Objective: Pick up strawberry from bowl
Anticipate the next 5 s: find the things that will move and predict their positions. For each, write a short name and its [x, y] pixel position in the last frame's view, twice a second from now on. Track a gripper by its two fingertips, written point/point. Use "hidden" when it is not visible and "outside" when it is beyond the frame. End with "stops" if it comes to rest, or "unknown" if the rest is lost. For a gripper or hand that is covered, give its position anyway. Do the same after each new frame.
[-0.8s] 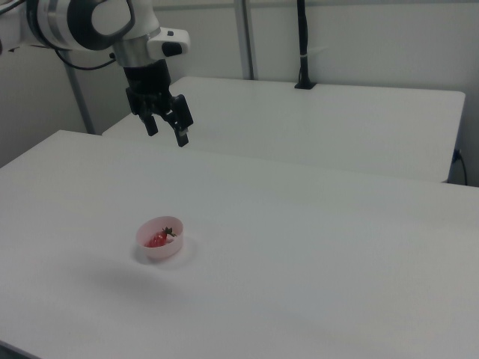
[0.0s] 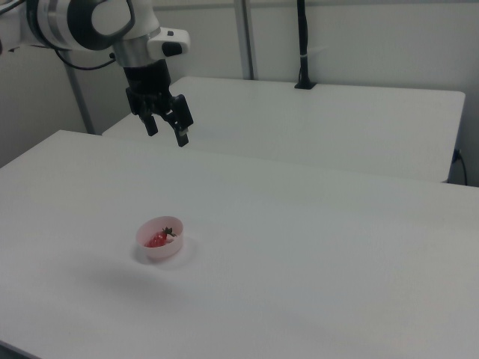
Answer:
red strawberry: [159, 239] [159, 239] [159, 239] [159, 239] [159, 239] [159, 239] [158, 235] [158, 227] [189, 256] [227, 293] [233, 299]
gripper: [183, 144]/[156, 134] [188, 153]/[150, 153] [180, 199]/[149, 195] [165, 226]/[146, 218] [170, 238]/[155, 230] [167, 242]/[153, 233] [165, 243]/[156, 237] [166, 229]/[155, 225] [203, 272]/[189, 269] [241, 300]/[226, 296] [249, 292]/[216, 283]

